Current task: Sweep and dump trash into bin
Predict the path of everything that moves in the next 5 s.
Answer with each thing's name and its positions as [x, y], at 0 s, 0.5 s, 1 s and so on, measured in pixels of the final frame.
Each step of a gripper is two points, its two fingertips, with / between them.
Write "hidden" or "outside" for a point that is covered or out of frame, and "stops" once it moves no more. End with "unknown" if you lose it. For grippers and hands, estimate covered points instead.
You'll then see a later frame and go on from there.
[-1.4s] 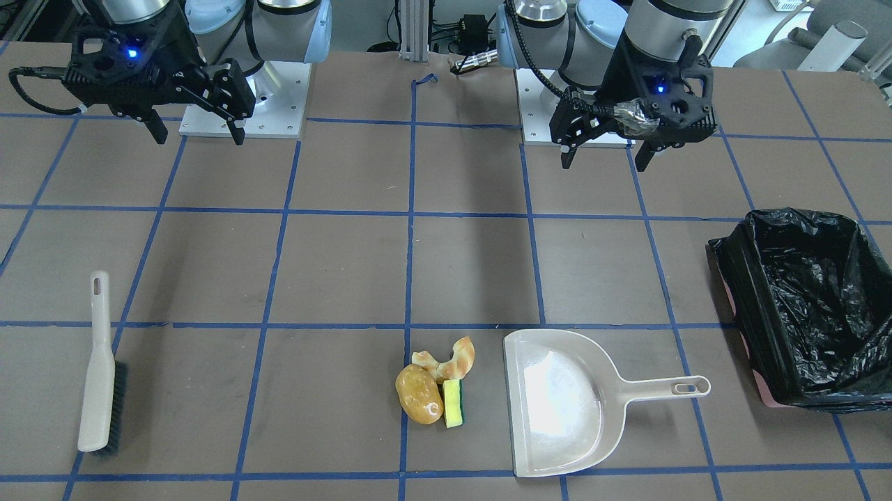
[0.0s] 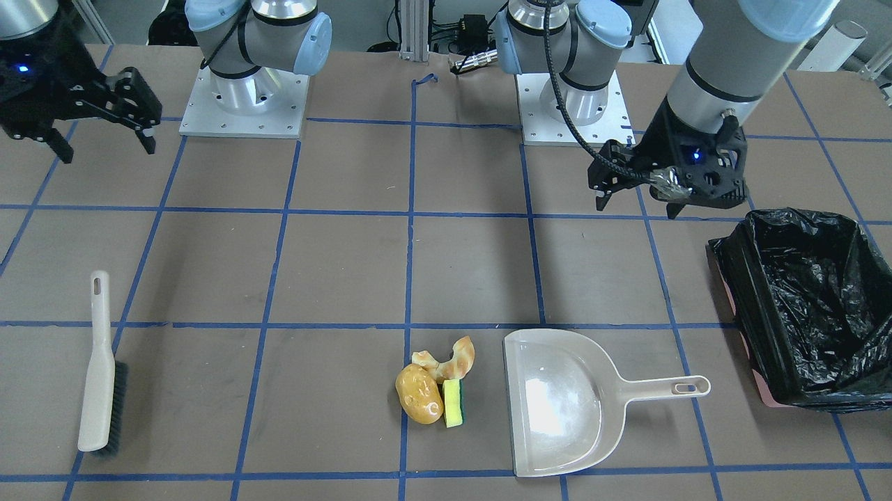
white hand brush: [100, 373] [100, 373] [100, 373] [100, 373] [100, 373] [100, 373] [100, 373] [101, 374] [104, 376] [107, 378] [153, 378]
robot's left gripper: [663, 215]/[599, 207] [673, 263]/[615, 250] [677, 317]/[625, 283] [674, 365]/[639, 316] [672, 403]/[647, 349] [670, 418]/[649, 365] [665, 418]/[648, 372] [655, 404]/[648, 383] [658, 404]/[651, 384] [656, 401]/[650, 382] [650, 399]/[645, 380]
robot's right gripper: [152, 152]/[75, 160] [78, 203]/[2, 217] [79, 261]/[12, 280] [105, 285]/[45, 303] [120, 292]/[67, 308] [119, 298]/[69, 313] [116, 303]/[71, 316] [118, 306]/[75, 318] [105, 311]/[89, 315] [107, 312]/[91, 315] [175, 315]/[159, 316]

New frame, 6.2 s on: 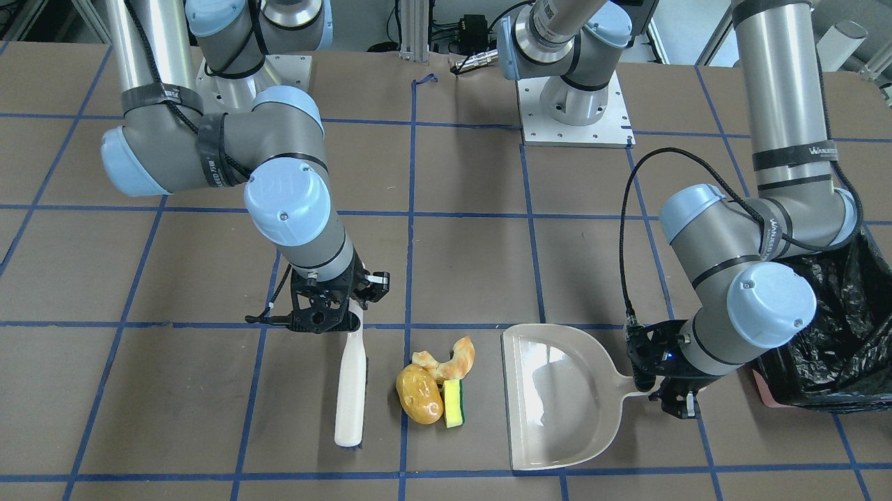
white hand brush: [351, 376] [398, 376] [445, 376] [495, 369] [510, 354] [468, 339] [447, 325] [454, 313] [462, 305] [478, 313] [493, 322]
golden brown potato: [418, 394] [461, 402] [504, 411] [549, 413] [577, 412] stops
yellow sponge piece: [453, 402] [506, 397] [560, 391] [575, 373] [562, 355] [562, 355] [562, 355] [562, 355] [562, 356] [562, 360] [563, 364]
curved bread piece: [446, 362] [459, 361] [473, 360] [479, 360] [478, 360] [478, 360] [478, 360] [478, 360] [482, 364] [501, 380] [520, 396]
robot's right gripper: [363, 304]/[349, 304] [395, 300]/[380, 300] [447, 305]/[433, 304] [504, 297]/[489, 297] [528, 293]/[514, 293] [492, 272]/[477, 270] [464, 255]/[450, 250] [475, 250]/[463, 244] [502, 254]/[489, 249] [526, 269]/[513, 265] [563, 280]/[548, 277]

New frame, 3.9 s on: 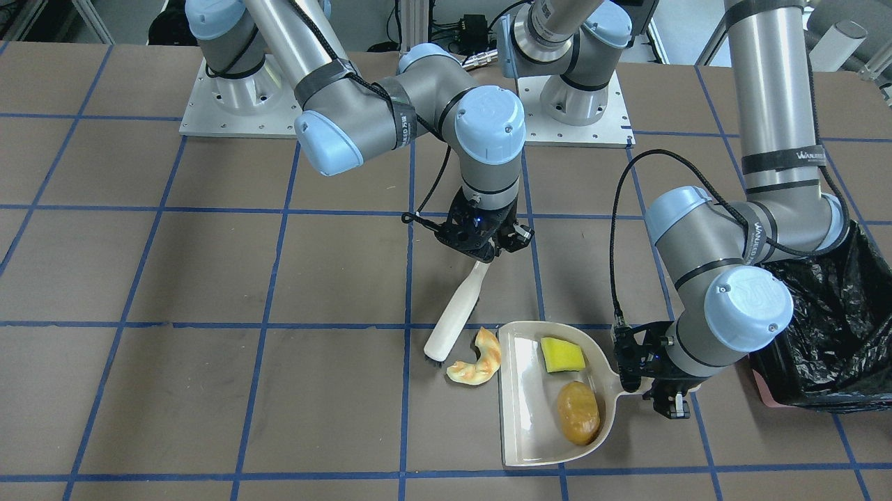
white hand brush: [459, 303] [474, 312] [490, 320] [505, 328] [406, 352] [290, 354] [196, 354] [133, 359] [84, 366] [85, 376] [86, 384]
white dustpan: [573, 391] [573, 392] [573, 392] [573, 392] [575, 385] [629, 341] [705, 296] [796, 260] [869, 233] [881, 238] [889, 243]
golden brown potato: [577, 412] [577, 413] [576, 414] [576, 415] [584, 409] [643, 365] [723, 321] [817, 284] [889, 256] hidden hidden
yellow sponge piece: [562, 355] [562, 359] [563, 363] [563, 367] [567, 361] [618, 320] [696, 277] [794, 242] [872, 217] [881, 227] [877, 246]
curved bread piece: [478, 360] [497, 376] [515, 392] [534, 408] [542, 403] [600, 359] [680, 313] [777, 276] [856, 251] [868, 265] [861, 281]
robot's left gripper: [645, 397]/[641, 378] [642, 398]/[638, 378] [642, 398]/[638, 379] [643, 397]/[639, 378] [648, 393]/[643, 373] [698, 360]/[693, 340] [791, 296]/[783, 276] outside outside outside outside
robot's right gripper: [497, 250]/[485, 244] [517, 265]/[503, 261] [559, 282]/[544, 278] [542, 261]/[527, 257] [455, 276]/[440, 270] [333, 287]/[318, 282] [203, 285]/[187, 282] [133, 289]/[116, 288] [108, 302]/[91, 302] [108, 320]/[92, 320] [111, 322]/[96, 322]

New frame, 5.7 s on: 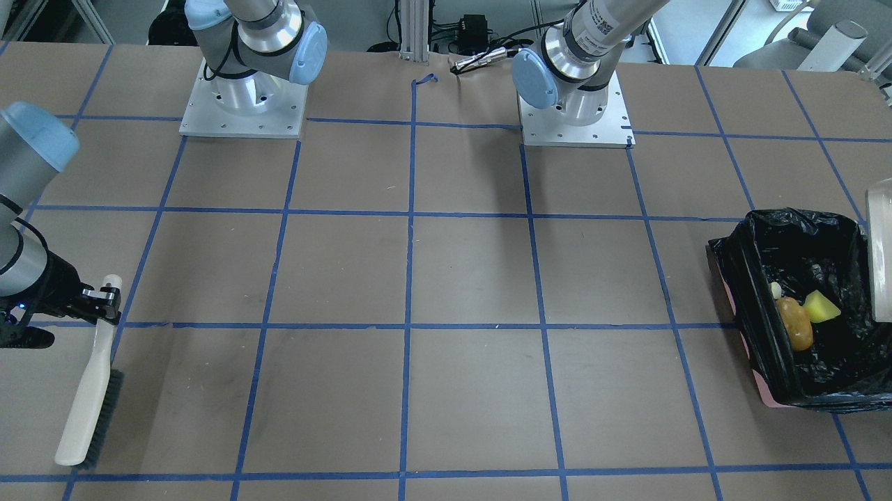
white dustpan: [885, 252] [876, 264] [844, 282] [765, 315] [687, 348] [625, 374] [607, 383] [589, 391] [576, 398] stops
robot's left gripper: outside outside outside [878, 341]/[872, 319] [767, 367]/[762, 345] [696, 388]/[691, 367] [654, 402]/[650, 382] [649, 405]/[646, 385] [651, 413]/[642, 372] [669, 369]/[652, 321] [681, 293]/[645, 247]
robot's right gripper: [117, 319]/[101, 319] [121, 318]/[106, 318] [126, 319]/[84, 319] [111, 310]/[50, 309] [88, 264]/[21, 262] [82, 206]/[9, 202] [115, 198]/[40, 197] [182, 192]/[107, 200] [232, 181]/[159, 194] stops

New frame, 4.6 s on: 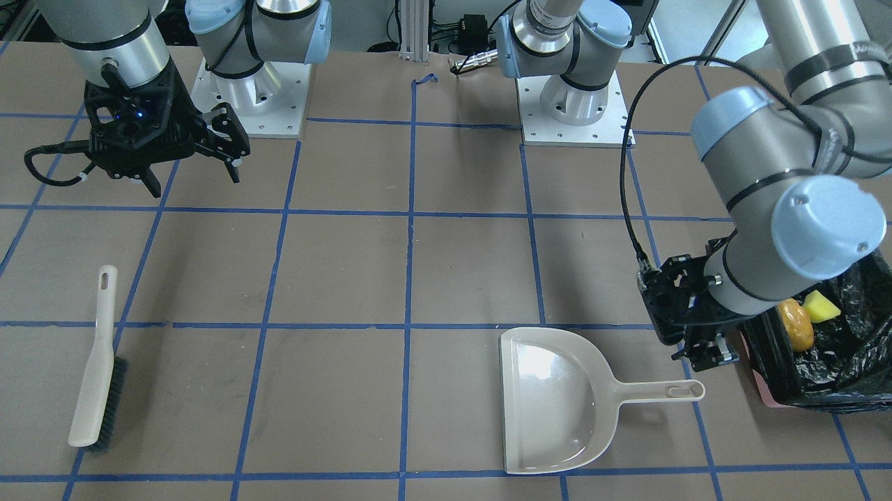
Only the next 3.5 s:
robot's left gripper: [673, 357]/[654, 309] [683, 281]/[643, 236] [702, 230]/[640, 202] [690, 208]/[621, 199] [649, 197]/[580, 194] [655, 193]/[585, 190] [644, 193]/[576, 192] [643, 194]/[576, 195]
robot's right gripper: [235, 179]/[164, 192] [236, 177]/[164, 190] [235, 177]/[163, 189] [235, 174]/[164, 187] [233, 166]/[160, 179] [231, 155]/[158, 167] stops

